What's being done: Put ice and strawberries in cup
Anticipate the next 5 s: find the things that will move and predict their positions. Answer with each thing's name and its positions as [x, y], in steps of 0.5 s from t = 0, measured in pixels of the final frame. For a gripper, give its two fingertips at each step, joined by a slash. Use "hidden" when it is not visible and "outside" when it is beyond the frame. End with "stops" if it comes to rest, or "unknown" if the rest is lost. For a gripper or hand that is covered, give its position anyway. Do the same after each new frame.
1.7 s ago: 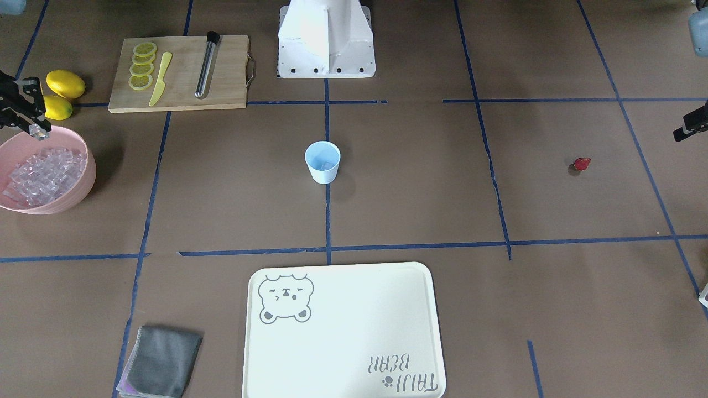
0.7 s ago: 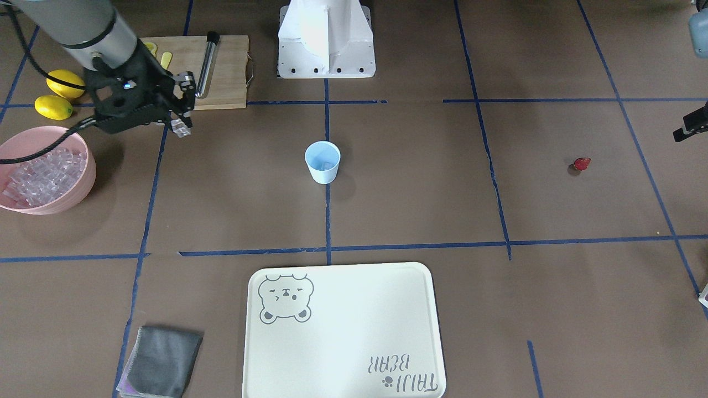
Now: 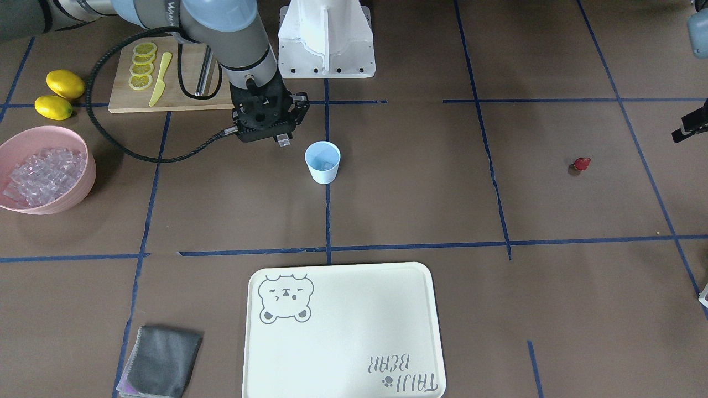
clear ice cube: [283, 140] [299, 146] [315, 152] [323, 156] [323, 163] stops
robot's left gripper: outside/[677, 138] outside/[675, 138] outside/[674, 138] outside/[674, 138] outside/[674, 138] outside/[674, 138] outside/[674, 138] outside/[670, 138] [693, 140]/[654, 139] [655, 142]/[619, 143] [622, 151]/[587, 154]
robot's right gripper: [289, 136]/[279, 139] [317, 144]/[307, 146] [326, 150]/[317, 152] [328, 149]/[318, 151] [329, 148]/[318, 150] [329, 147]/[318, 150] [332, 146]/[314, 150] [338, 138]/[296, 147] [290, 137]/[244, 146] [218, 153]/[166, 166] [182, 160]/[128, 174]

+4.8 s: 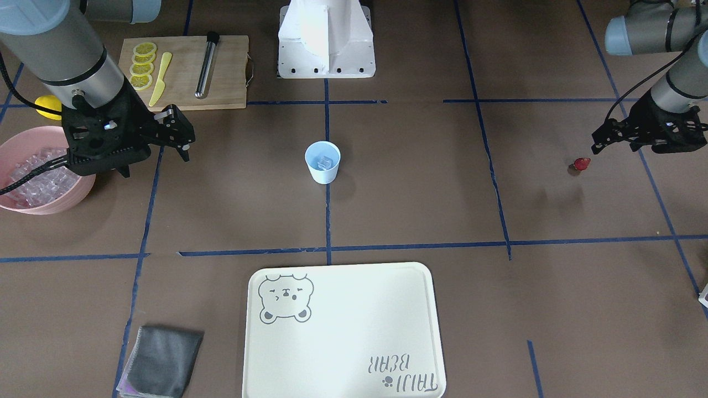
red strawberry: [581, 164] [581, 164] [581, 164] [581, 164] [581, 164] [581, 164] [581, 157] [581, 143] [582, 129] [540, 123] [486, 124]
robot's left gripper: [631, 148]/[595, 150] [610, 159]/[576, 161] [600, 162]/[568, 164] [596, 162]/[566, 164] [594, 163]/[568, 164] [587, 163]/[574, 164] [584, 161]/[573, 161] [577, 151]/[567, 151] [586, 130]/[575, 130] [576, 120]/[562, 120] [486, 121]/[472, 122]
robot's right gripper: [186, 159]/[132, 174] [180, 160]/[125, 174] [178, 160]/[124, 175] [178, 160]/[123, 175] [177, 160]/[122, 174] [176, 159]/[121, 174] [176, 159]/[120, 174] [161, 156]/[104, 170] [124, 160]/[64, 175] [38, 163]/outside outside

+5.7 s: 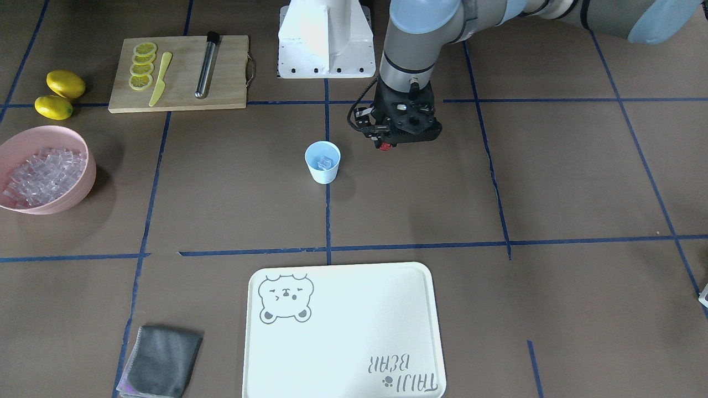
red strawberry: [384, 145] [364, 150] [345, 155] [325, 160] [323, 164] stops
robot's left gripper: [394, 143]/[380, 144] [355, 148]/[342, 149] [339, 151]/[326, 152] [331, 156]/[318, 157] [329, 152]/[316, 153] [339, 147]/[304, 149] [344, 142]/[303, 144] [390, 156]/[347, 157] [496, 172]/[449, 170] [624, 161]/[574, 158] outside/[666, 139]

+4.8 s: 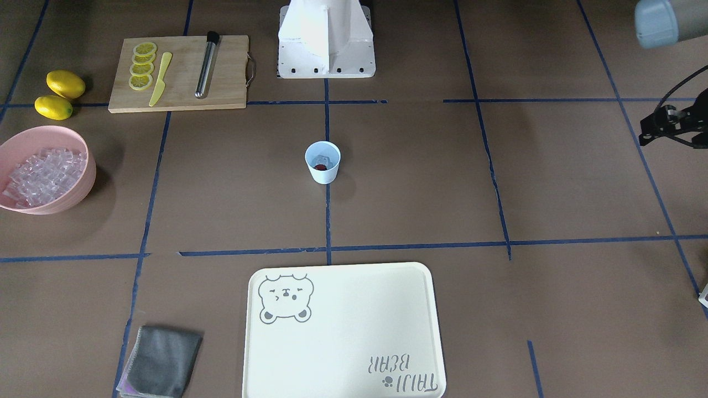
robot's left gripper: [691, 145]/[642, 142] outside outside outside outside outside stops

